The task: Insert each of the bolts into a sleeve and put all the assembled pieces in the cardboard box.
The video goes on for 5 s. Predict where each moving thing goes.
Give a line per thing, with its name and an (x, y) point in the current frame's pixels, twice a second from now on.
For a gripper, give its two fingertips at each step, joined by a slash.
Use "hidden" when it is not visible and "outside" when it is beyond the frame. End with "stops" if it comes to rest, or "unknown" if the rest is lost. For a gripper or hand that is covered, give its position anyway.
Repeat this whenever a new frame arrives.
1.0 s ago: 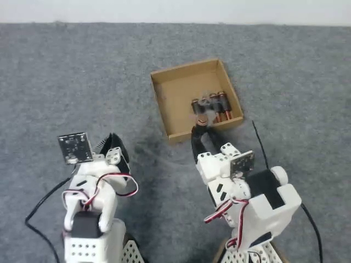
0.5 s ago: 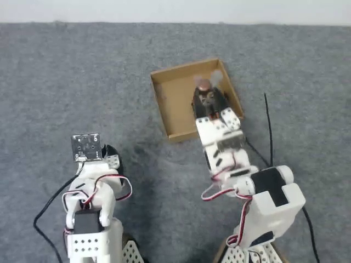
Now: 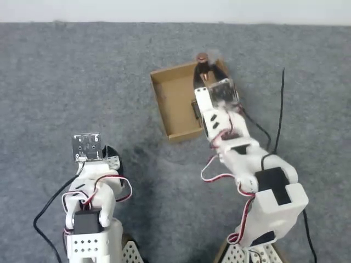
copper bolt in black sleeve: (203, 66) hidden hidden (190, 113) stops
left gripper: (104, 146)/(107, 145) (104, 147)/(108, 146) (105, 147)/(109, 146) (105, 147)/(109, 146) (105, 147)/(109, 146) (105, 153)/(110, 152) (106, 161)/(111, 160) (106, 166)/(111, 165) stops
right gripper: (199, 65)/(210, 65) (192, 91)/(203, 89) (186, 112)/(197, 109) (184, 113)/(197, 110) (189, 113)/(202, 110) (206, 132)/(218, 130) (225, 156)/(237, 155) (236, 173)/(247, 172) (234, 178)/(244, 178) (231, 184)/(241, 183) (231, 184)/(241, 183)

